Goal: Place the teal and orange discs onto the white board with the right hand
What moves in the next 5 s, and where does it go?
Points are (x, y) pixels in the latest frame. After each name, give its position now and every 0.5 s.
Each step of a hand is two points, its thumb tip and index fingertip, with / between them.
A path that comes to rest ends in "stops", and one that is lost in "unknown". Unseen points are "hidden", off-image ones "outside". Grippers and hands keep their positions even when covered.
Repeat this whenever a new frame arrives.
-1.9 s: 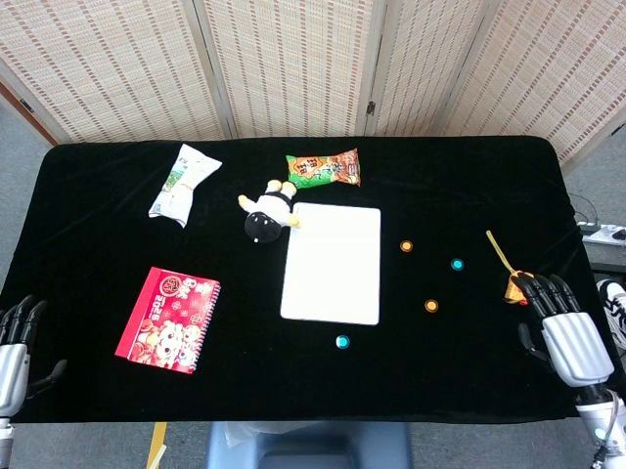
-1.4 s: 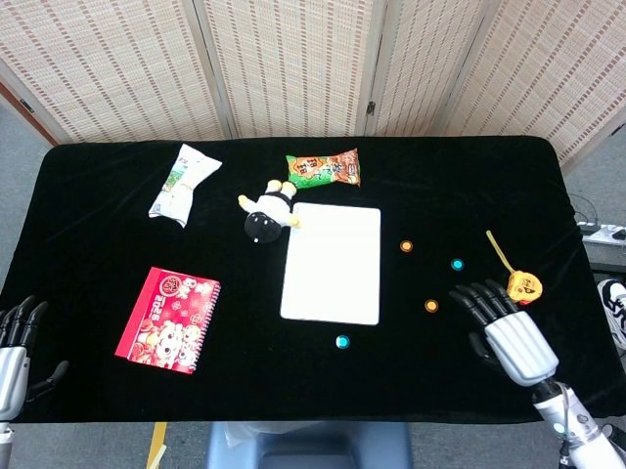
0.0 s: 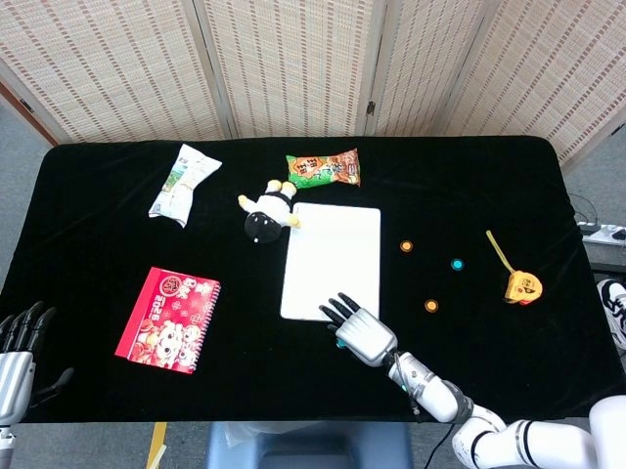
teal disc: (342, 342) (342, 342) hidden hidden (331, 309) stops
teal disc: (457, 265) (457, 265) (457, 265) (457, 265) (457, 265) (457, 265) hidden (457, 265) (457, 265) (456, 265) (435, 270)
right robot hand: (345, 348)/(328, 326) (344, 347)/(326, 326) (344, 346)/(326, 326) (341, 333)/(324, 311) (338, 313)/(318, 285) (360, 295)/(334, 255) (438, 274)/(430, 238) (462, 274)/(464, 245) (460, 273)/(458, 251) (457, 272)/(455, 253) (438, 277)/(433, 258)

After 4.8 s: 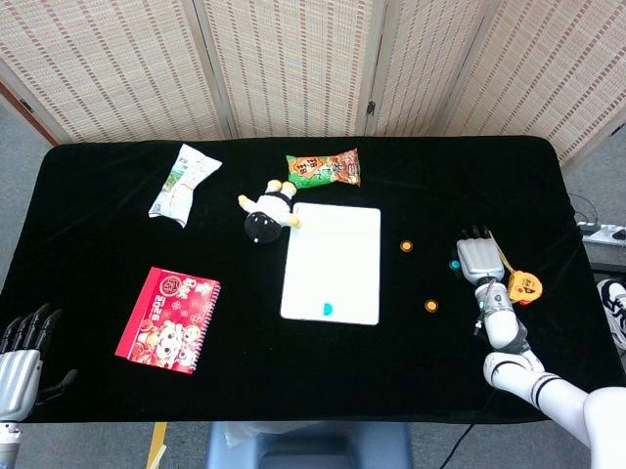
teal disc: (455, 265) (406, 278) (354, 302) (342, 309) stops
orange disc: (431, 306) (431, 306) (431, 306) (431, 306) (431, 306) (431, 306) (431, 306) (431, 306) (431, 306) (425, 303) (392, 292)
right robot hand: (457, 272)/(454, 254) (409, 285)/(402, 264) (359, 309)/(345, 287) (347, 316)/(332, 292) (350, 316)/(325, 283) (398, 310)/(380, 278) (435, 318)/(424, 289) (437, 317)/(427, 292) (435, 314)/(427, 293) (428, 311)/(421, 290) (395, 300)/(386, 278)

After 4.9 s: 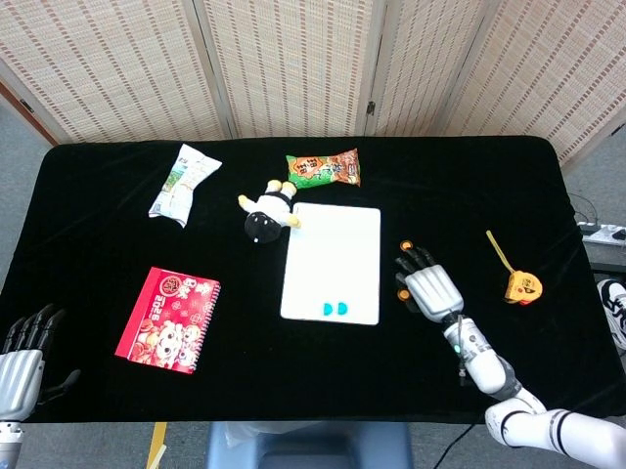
orange disc: (404, 294) (342, 284) (333, 273) (325, 268) stops
orange disc: (406, 246) (406, 246) (406, 246) (406, 246) hidden (406, 246) (406, 246) (406, 246) (406, 246) (402, 245) (366, 259)
right robot hand: (407, 302)/(398, 279) (346, 292)/(335, 272) (336, 281)/(326, 259) (331, 274)/(316, 244) (384, 251)/(375, 218) (414, 254)/(408, 229) (410, 254)/(404, 232) (408, 253)/(403, 233) (408, 253)/(404, 234) (405, 252)/(399, 232) (370, 267)/(361, 246)

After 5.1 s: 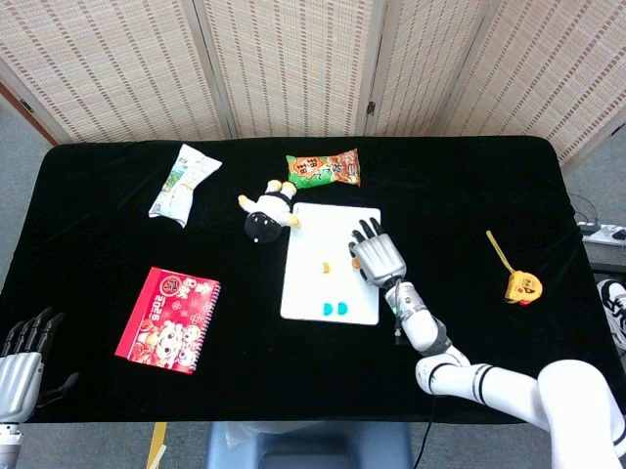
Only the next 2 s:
orange disc: (357, 263) (345, 266) (340, 269) stops
right robot hand: (362, 271)/(351, 249) (349, 274)/(337, 252) (345, 275)/(332, 252) (357, 271)/(342, 242) (403, 259)/(389, 224)

